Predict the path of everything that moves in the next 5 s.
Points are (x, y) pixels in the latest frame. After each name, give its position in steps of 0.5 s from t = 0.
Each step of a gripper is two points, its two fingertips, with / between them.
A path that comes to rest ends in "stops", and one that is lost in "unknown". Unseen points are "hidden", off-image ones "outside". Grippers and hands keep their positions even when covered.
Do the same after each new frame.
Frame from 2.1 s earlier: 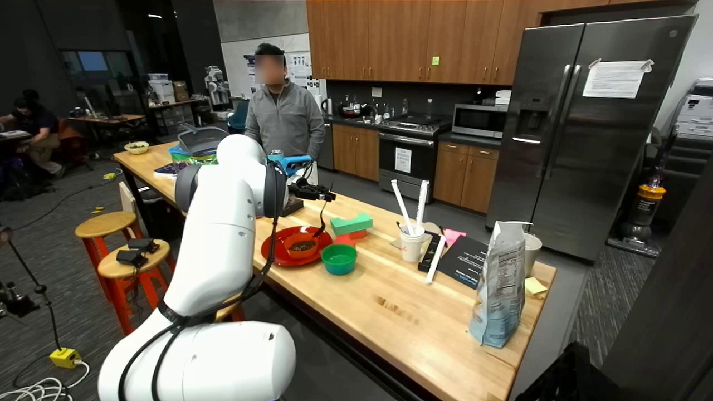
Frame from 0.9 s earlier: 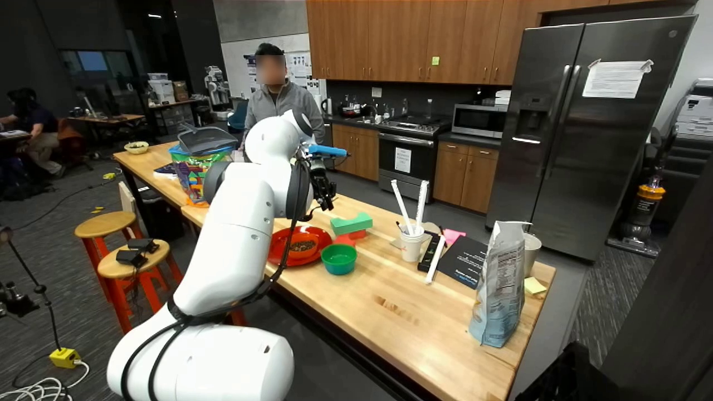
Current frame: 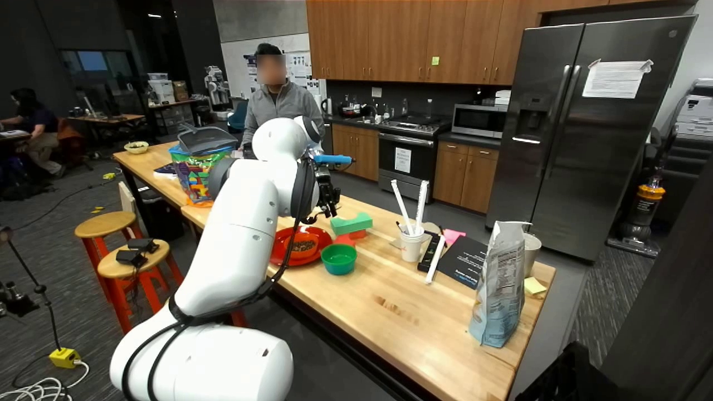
metal spoon with black handle: (315, 216) (312, 219) (307, 222) (306, 231) (311, 234) stops
gripper: (335, 216)/(329, 216) (331, 219)/(326, 220) (325, 222)/(320, 223) (324, 234)/(318, 235) (332, 236)/(326, 237) (332, 235)/(327, 237) (334, 237)/(329, 239) (334, 232)/(330, 235) (336, 228)/(333, 231) stops

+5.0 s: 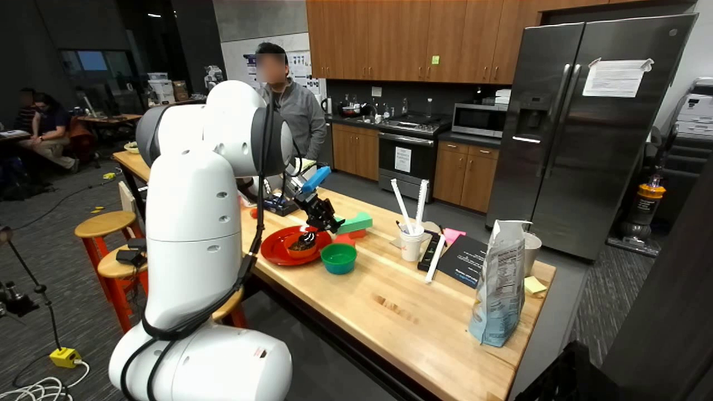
metal spoon with black handle: (316, 233) (317, 232) (317, 232) (317, 231) (317, 229) (318, 229) (318, 231) (315, 236) (312, 240) (310, 245) (309, 248)
gripper: (339, 227)/(337, 231) (340, 226)/(338, 230) (341, 226)/(338, 230) (340, 225)/(337, 229) (340, 225)/(337, 229) (341, 226)/(338, 231) (342, 227)/(339, 231) (342, 231)/(339, 235) (337, 235)/(334, 239) (333, 247)/(329, 251) (332, 251)/(328, 254)

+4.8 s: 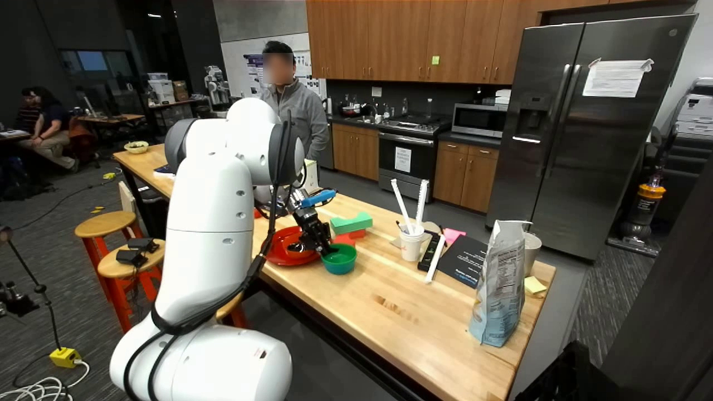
gripper: (331, 252)/(327, 255) (336, 247)/(332, 249) (338, 245)/(334, 247) (340, 238)/(335, 240) (340, 237)/(335, 239) (337, 238)/(332, 240) (324, 242)/(321, 242) (323, 243)/(310, 245) (329, 239)/(310, 244) stops

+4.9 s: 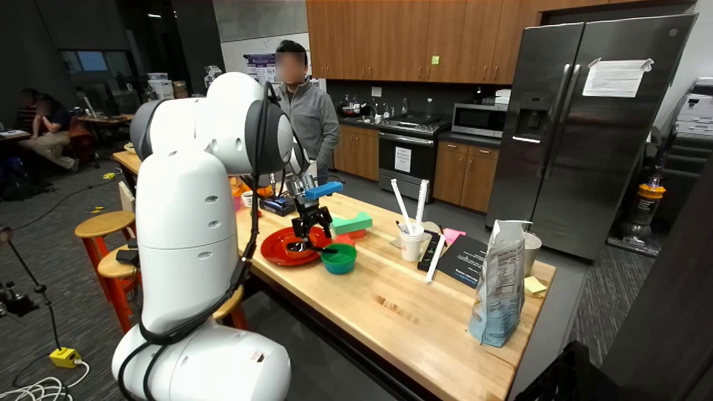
gripper: (329, 238)/(312, 247) (332, 240)/(316, 252) (337, 241)/(321, 253) (341, 241)/(325, 253) (338, 243)/(321, 255) (337, 248)/(323, 258) (333, 254)/(329, 257) (334, 254)/(330, 257) (336, 247)/(332, 250) (335, 235)/(332, 238) (332, 231)/(329, 235)

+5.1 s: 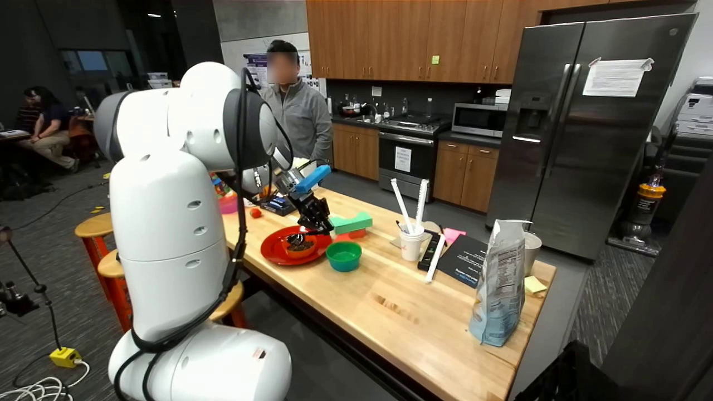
metal spoon with black handle: (309, 235) (313, 233) (311, 230) (313, 233) (318, 232) (320, 225) (318, 222) (316, 220) stops
gripper: (332, 230)/(329, 234) (341, 223)/(338, 227) (334, 217)/(332, 221) (338, 217)/(335, 221) (343, 213)/(340, 216) (342, 202)/(340, 205) (340, 195)/(338, 197) (332, 192)/(330, 193) (330, 187)/(329, 187) (330, 182)/(328, 182) (329, 182)/(327, 181)

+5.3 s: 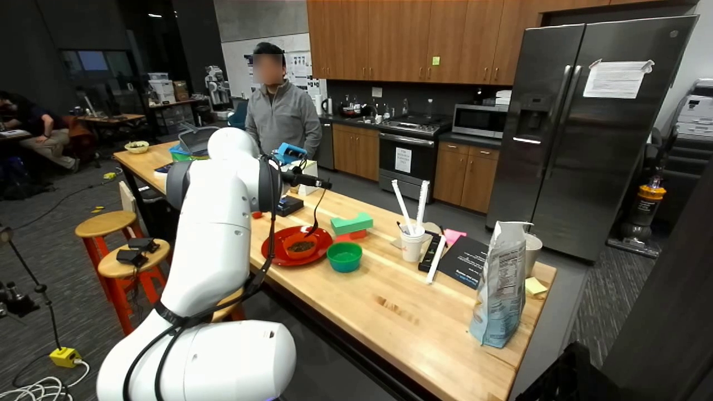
metal spoon with black handle: (315, 215) (315, 211) (314, 209) (316, 213) (320, 221) (324, 228) (328, 235) (336, 239) (343, 241) (348, 243) (351, 244)
gripper: (331, 185)/(329, 185) (338, 187)/(335, 188) (338, 195)/(333, 197) (336, 213)/(331, 214) (338, 224)/(332, 226) (340, 232)/(334, 234) (345, 238)/(338, 241) (347, 242)/(340, 245) (355, 241)/(347, 245) (356, 241)/(349, 244) (370, 247)/(364, 250)

